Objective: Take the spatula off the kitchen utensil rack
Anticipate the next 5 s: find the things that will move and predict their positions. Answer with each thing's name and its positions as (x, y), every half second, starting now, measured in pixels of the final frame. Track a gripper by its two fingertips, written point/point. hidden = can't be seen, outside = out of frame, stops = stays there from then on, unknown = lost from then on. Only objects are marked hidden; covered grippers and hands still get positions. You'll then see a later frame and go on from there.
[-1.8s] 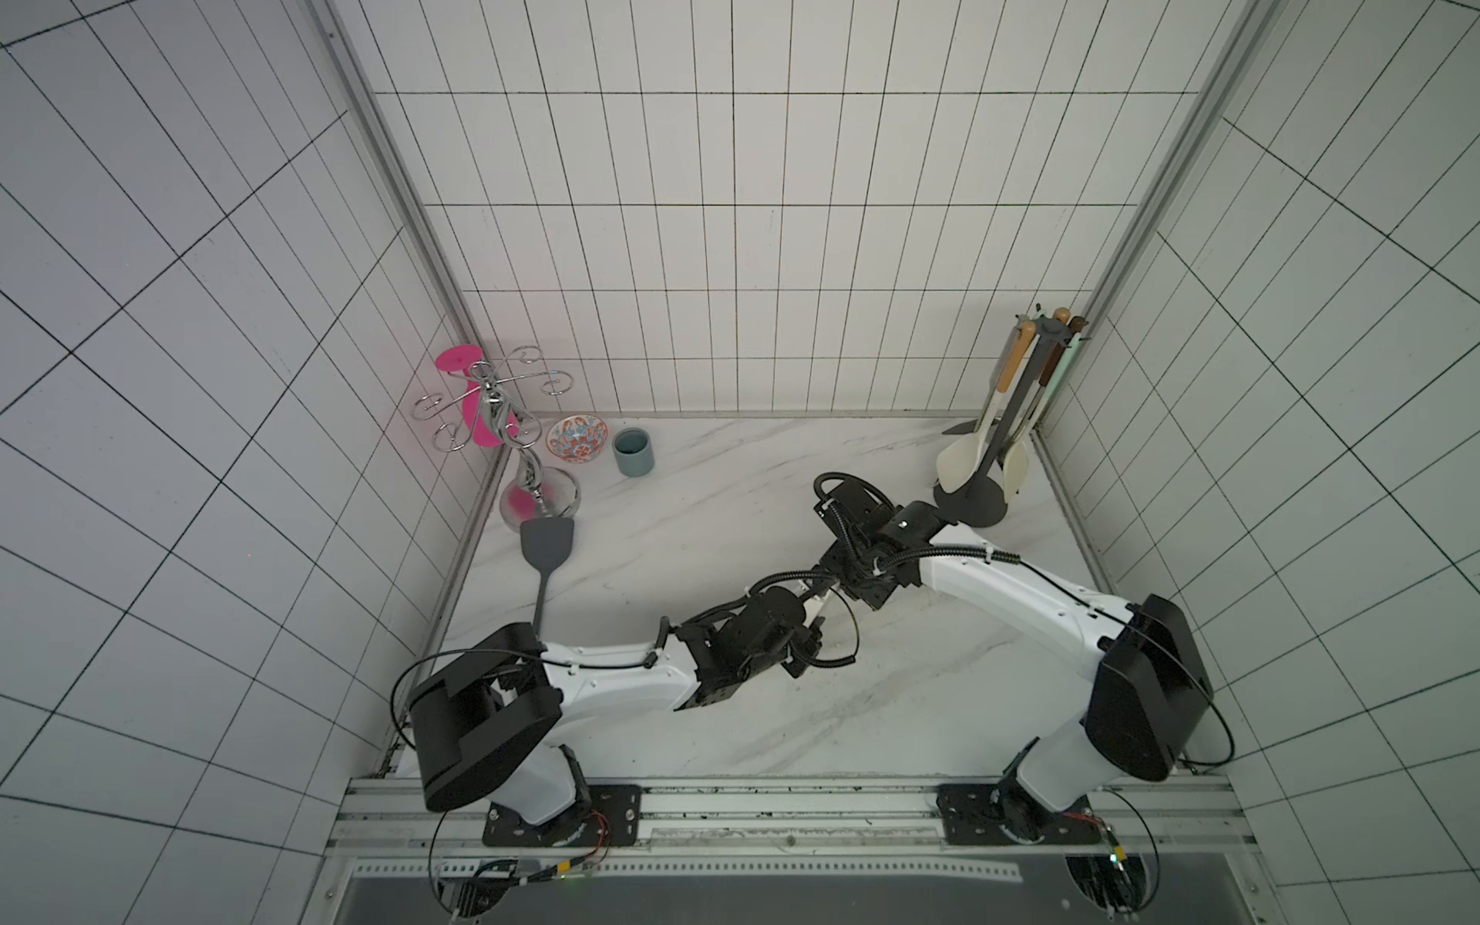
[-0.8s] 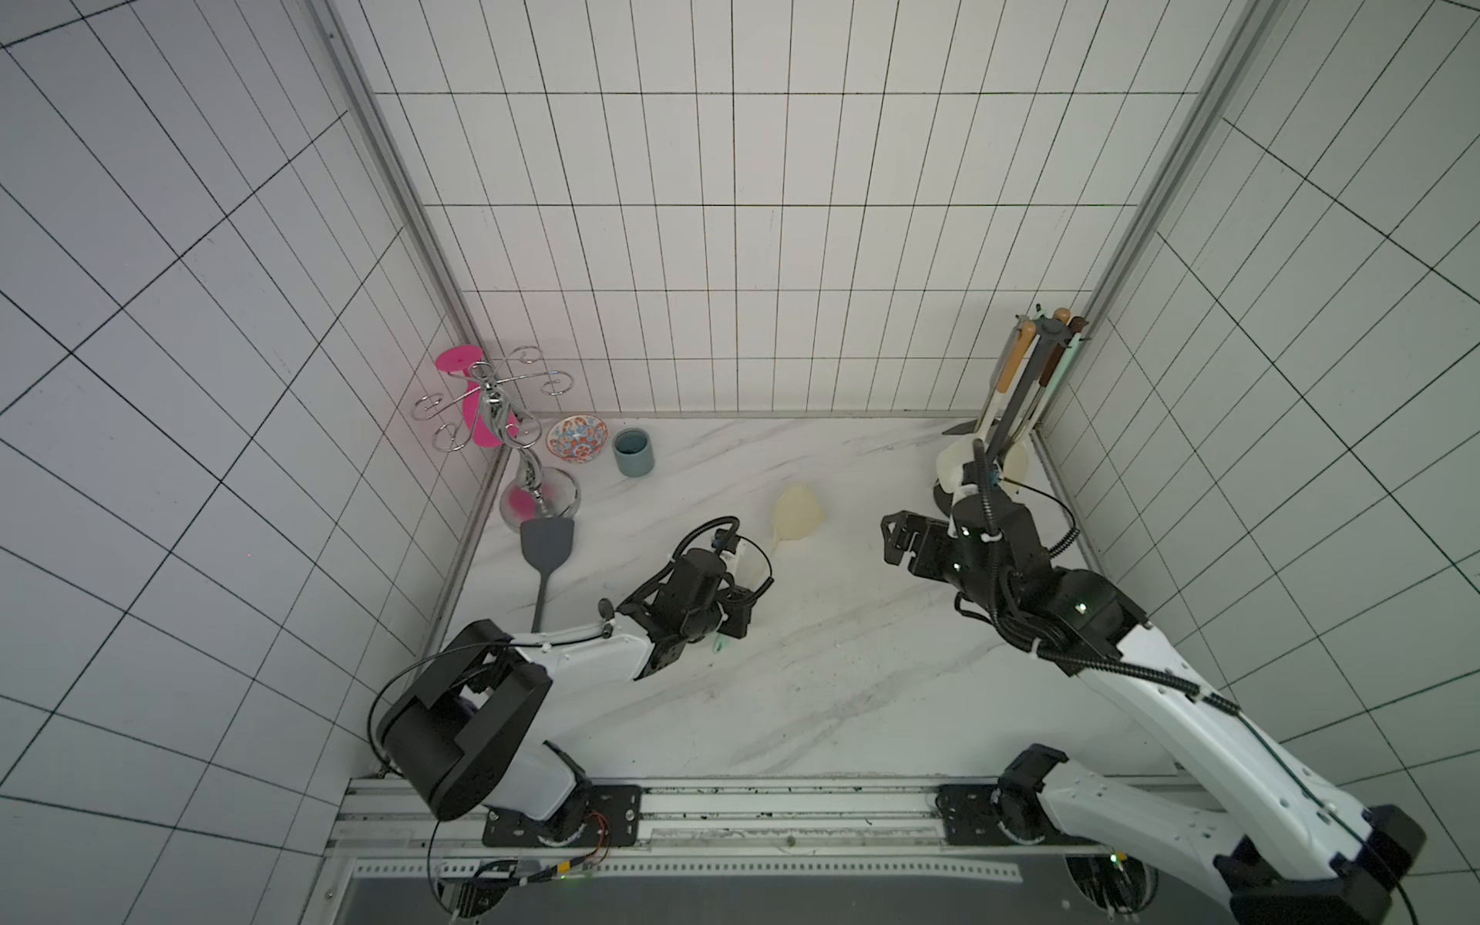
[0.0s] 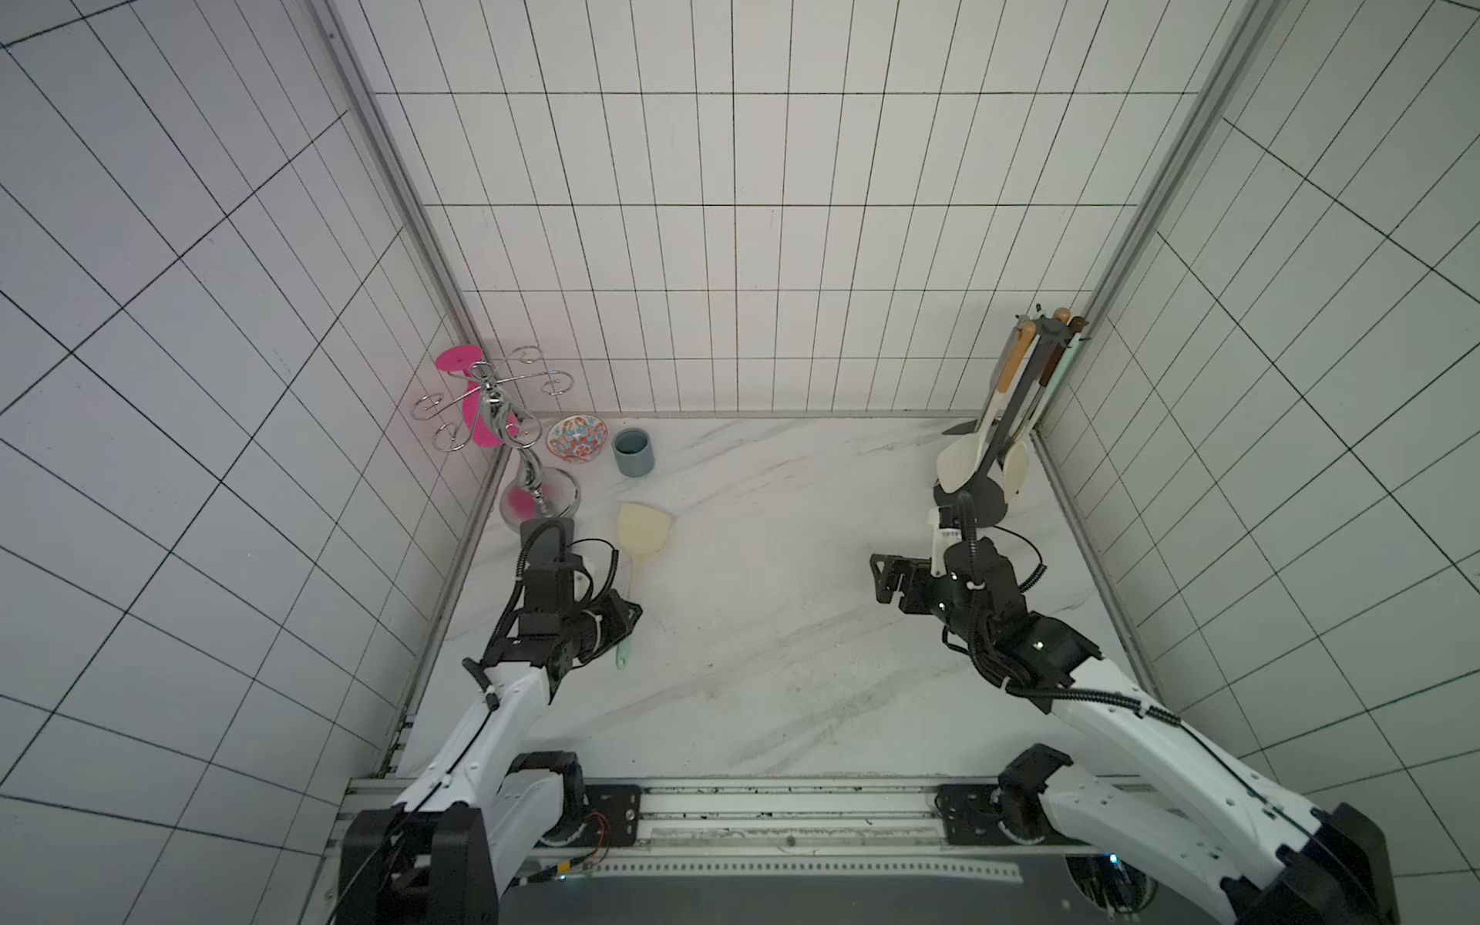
cream spatula with mint handle: (638, 578) (626, 574) (615, 571) (605, 572) (602, 586) (600, 601) stops
robot's left gripper: (636, 614)/(641, 610) (623, 619)/(628, 614) (616, 597)/(620, 592) (602, 601)/(606, 595) (583, 622)/(598, 600) (589, 612)/(624, 584) (612, 636)/(653, 615) (604, 653)/(644, 628) (591, 658)/(631, 632) (627, 590)/(673, 573) (703, 585)/(755, 592)

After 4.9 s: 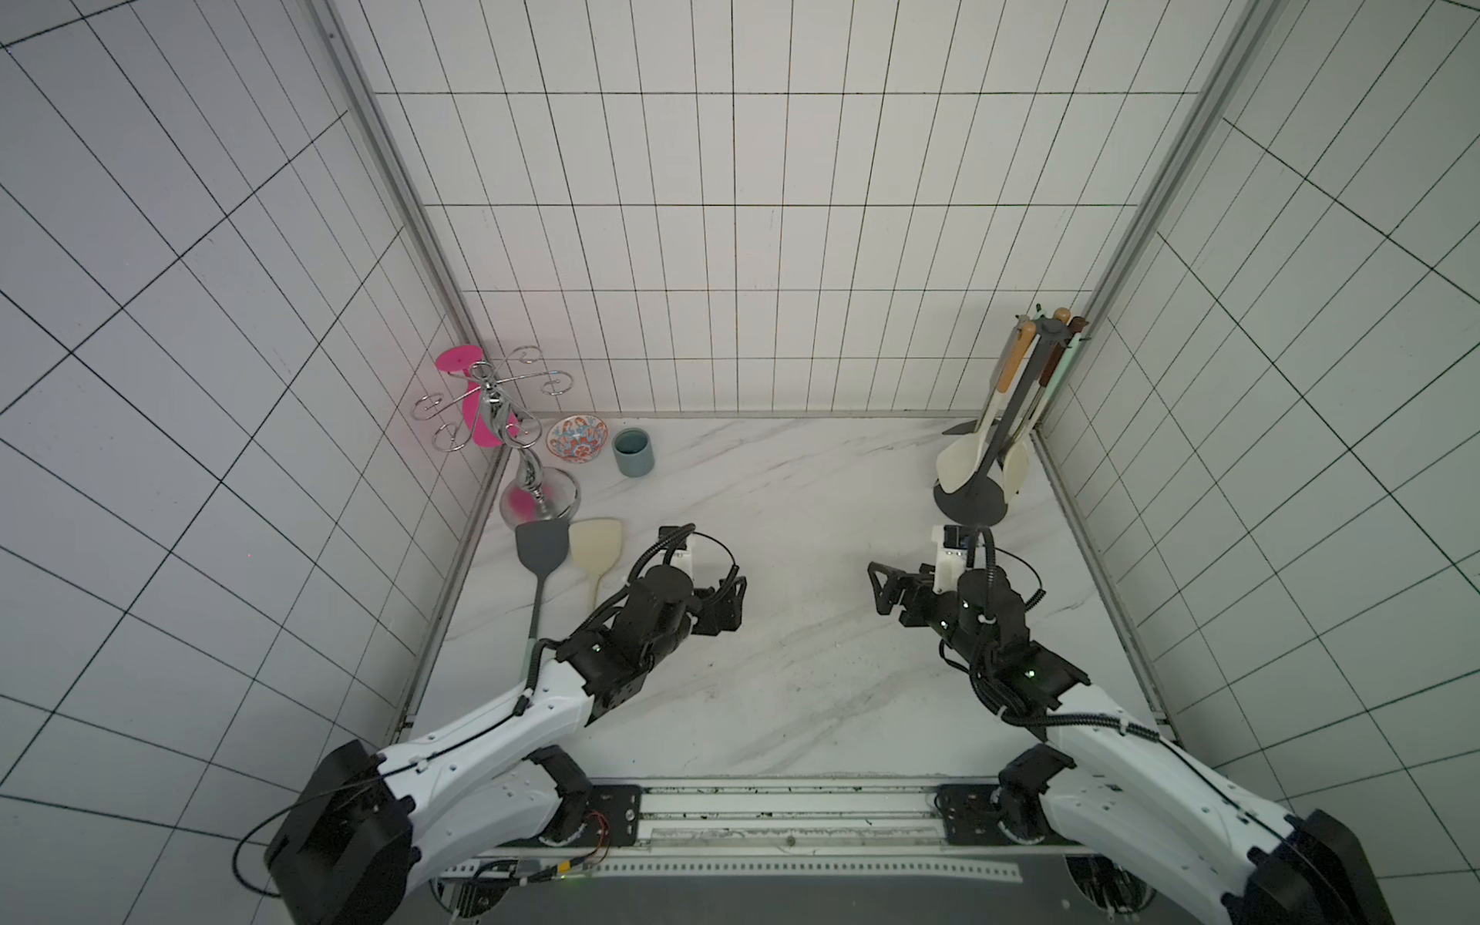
cream turner with mint handle: (1041, 416) (1041, 416) (1041, 416) (1041, 416) (1041, 416) (1038, 416) (1048, 416) (1061, 412) (927, 469) (876, 517) (846, 555)
robot's left gripper: (691, 580)/(743, 581) (724, 578)/(775, 591) (732, 575)/(781, 591) (727, 572)/(776, 585) (726, 572)/(770, 579) (730, 570)/(773, 577) (730, 570)/(773, 578) (728, 570)/(771, 578) (719, 557)/(762, 569) (721, 553)/(758, 574) (745, 564)/(769, 578)
robot's right gripper: (871, 566)/(921, 568) (855, 569)/(902, 568) (906, 556)/(942, 565) (1001, 483)/(1025, 501) (1019, 423)/(1041, 433) (1029, 410)/(1039, 413) (1040, 407)/(1047, 408) (1051, 404)/(1058, 405) (913, 471)/(919, 470) (815, 581)/(818, 575) (837, 589)/(837, 582)

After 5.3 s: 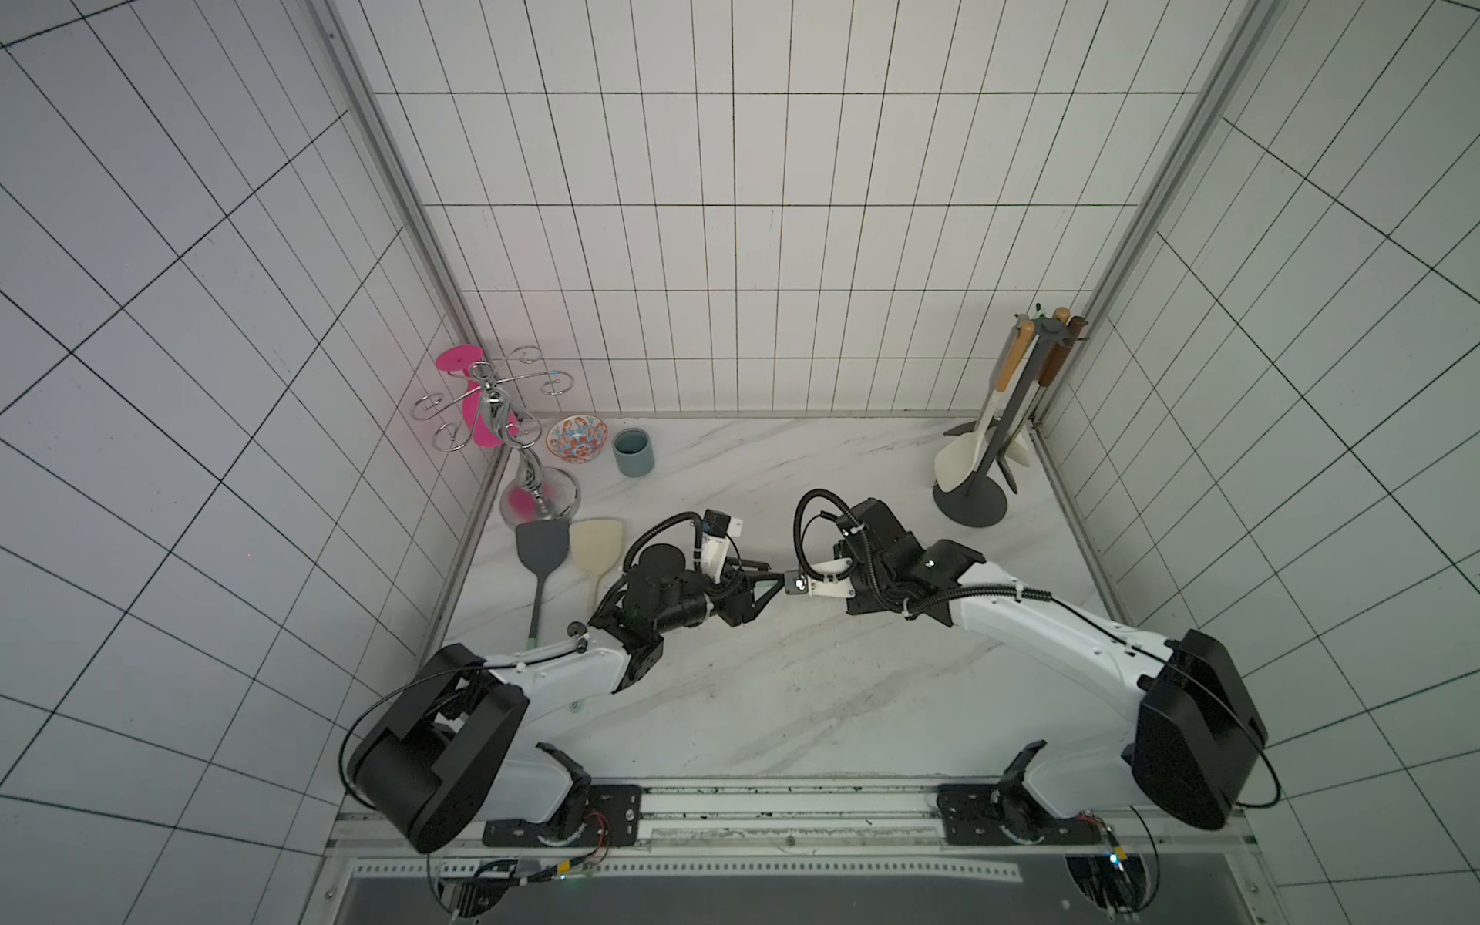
cream turner with mint handle: (828, 578) (825, 577) (815, 573) (775, 562) (723, 533) (679, 550) (653, 570) (648, 578) (645, 584) stops
robot's left gripper: (767, 568)/(786, 579) (783, 582)/(789, 586) (769, 581)/(775, 585) (738, 572)/(745, 576) (682, 564)/(692, 565) (632, 590)/(643, 588) (617, 589)/(628, 586) (619, 597)/(630, 594) (631, 615)/(642, 611) (620, 633)/(643, 625) (620, 605)/(666, 595)
robot's right gripper: (837, 577)/(835, 570) (842, 579)/(841, 573) (832, 580)/(843, 544) (836, 533)/(873, 535) (859, 521)/(899, 538) (869, 546)/(912, 559) (862, 545)/(903, 556) stops

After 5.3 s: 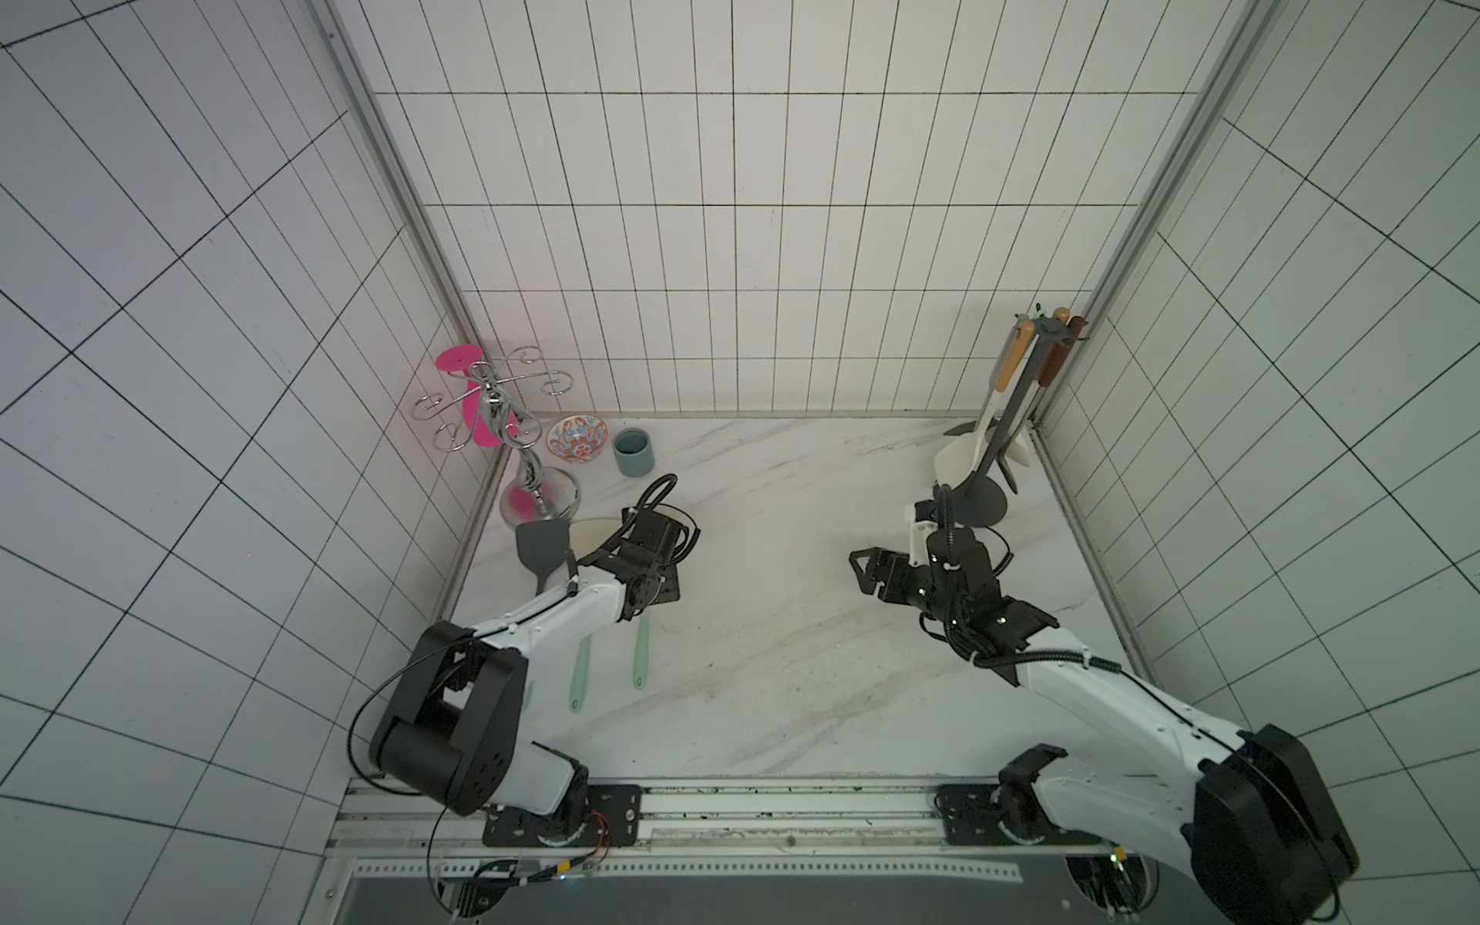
robot's left gripper: (625, 587)/(664, 581) (639, 589)/(654, 588) (641, 592)/(649, 591) (638, 598)/(646, 598) (629, 602)/(645, 602) (633, 576)/(664, 575) (621, 519)/(683, 520) (615, 541)/(676, 548) (660, 530)/(712, 534) (700, 493)/(748, 487) (688, 458)/(738, 455)
robot's right gripper: (852, 555)/(891, 562) (851, 556)/(888, 562) (851, 558)/(888, 564) (852, 556)/(889, 561) (853, 557)/(890, 562) (855, 565)/(897, 569) (868, 561)/(919, 568) (906, 582)/(958, 595) (899, 558)/(959, 569) (926, 497)/(982, 518) (1015, 413)/(1044, 437)

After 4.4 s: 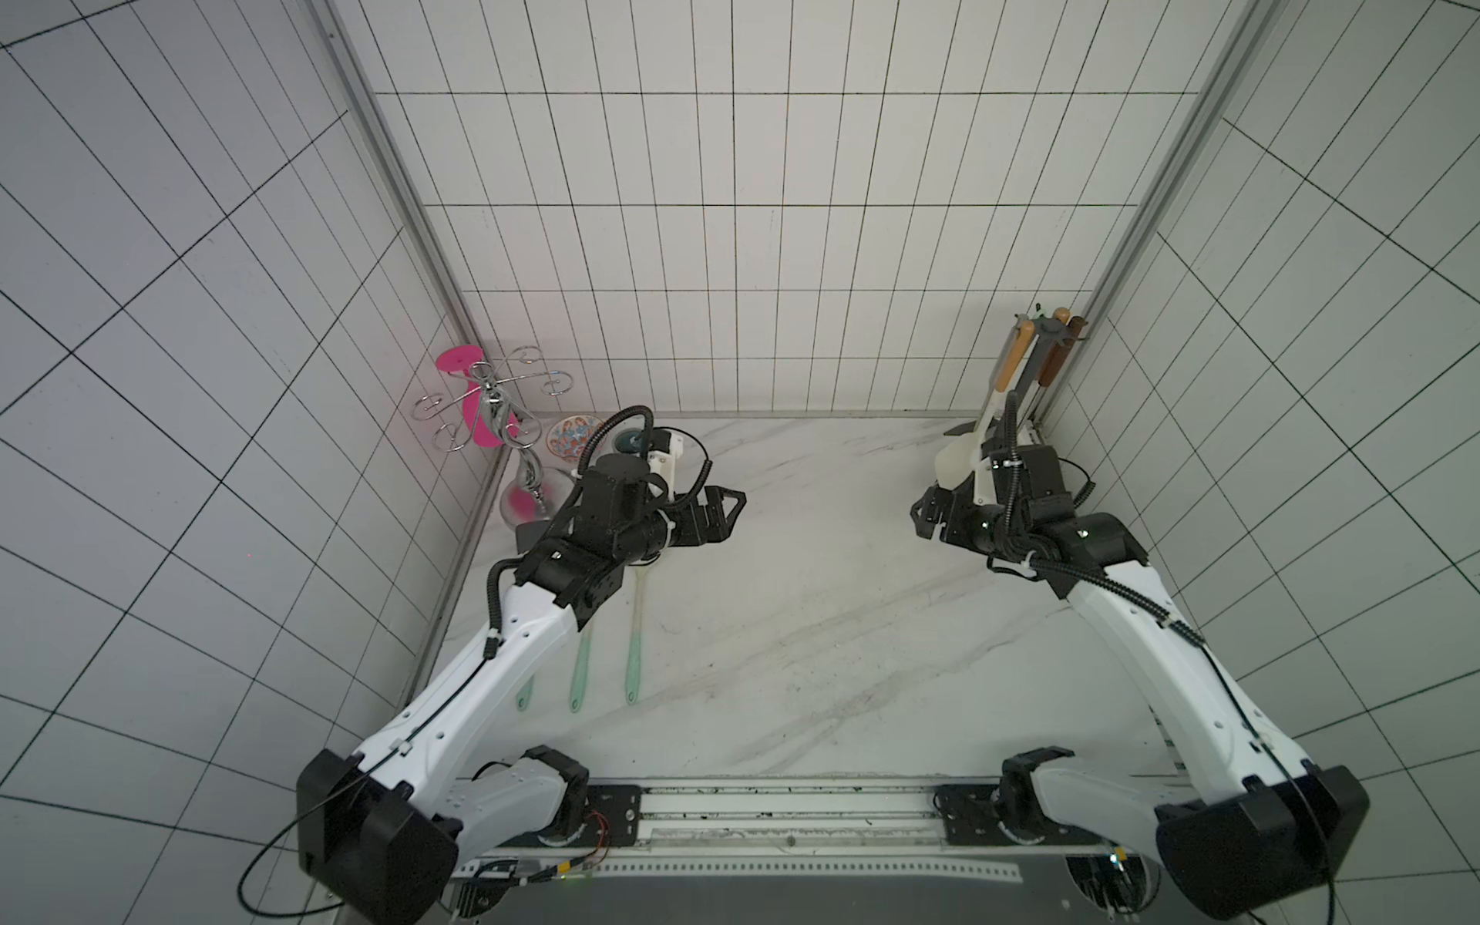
cream spatula with wooden handle: (983, 414) (983, 414) (982, 413) (979, 412) (974, 412) (980, 411) (969, 410) (936, 424) (903, 438) (870, 451) (840, 460)
robot's left gripper: (695, 503)/(744, 498) (694, 455)/(745, 452) (676, 468)/(725, 463) (670, 466)/(719, 461) (666, 465)/(716, 460) (666, 465)/(715, 459) (664, 465)/(713, 459) (664, 461)/(713, 455) (673, 451)/(718, 444) (724, 518)/(741, 484) (754, 510)/(753, 464)
robot's right gripper: (914, 510)/(973, 527) (1004, 426)/(1037, 452) (988, 390)/(1010, 401) (984, 390)/(1007, 397) (971, 400)/(990, 404) (982, 403)/(992, 404) (976, 401)/(984, 402) (969, 384)/(976, 385) (923, 406)/(929, 406) (879, 445)/(886, 443) (863, 444)/(870, 442)

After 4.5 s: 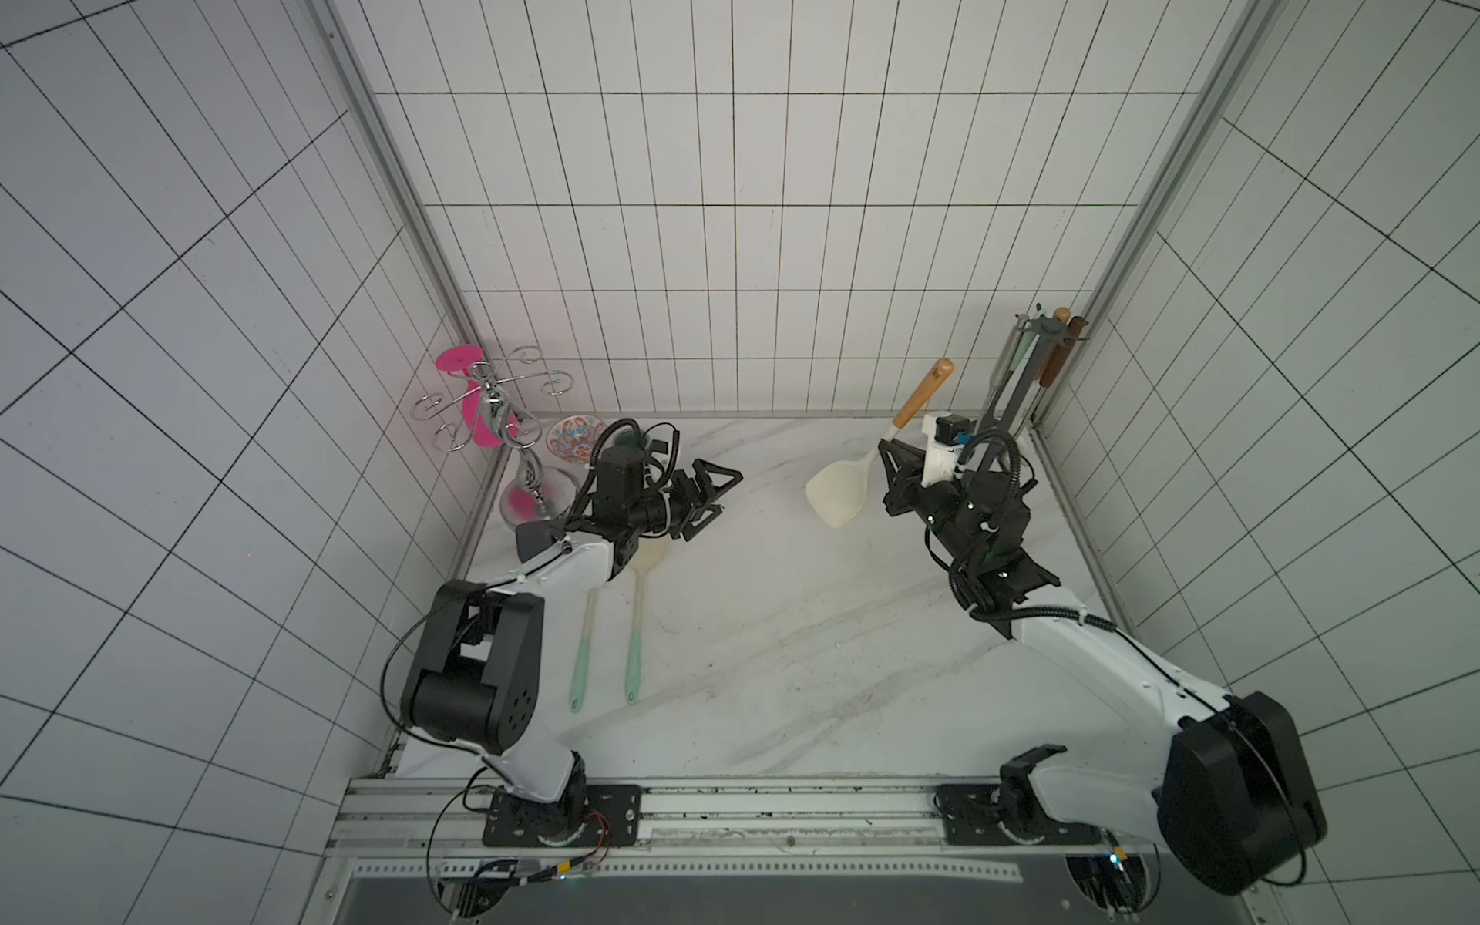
cream spatula with wooden handle: (872, 451) (842, 459) (812, 467) (785, 481) (782, 506) (828, 524) (830, 529) (830, 535) (823, 559) stops
robot's left gripper: (722, 508)/(742, 477) (750, 509)/(750, 464) (787, 478)/(777, 423) (789, 497)/(783, 447) (787, 491)/(785, 472) (769, 490)/(773, 465) (695, 493)/(725, 463) (650, 475)/(692, 460) (642, 472)/(685, 456) (659, 483)/(706, 469) (744, 555)/(796, 547)
robot's right gripper: (881, 443)/(887, 441) (866, 444)/(873, 442) (815, 460)/(821, 457) (788, 475)/(794, 472) (773, 481)/(776, 479) (836, 464)/(840, 463) (839, 502)/(875, 504) (829, 530)/(872, 535) (799, 574)/(840, 567) (818, 562)/(871, 558) (852, 576)/(894, 588)

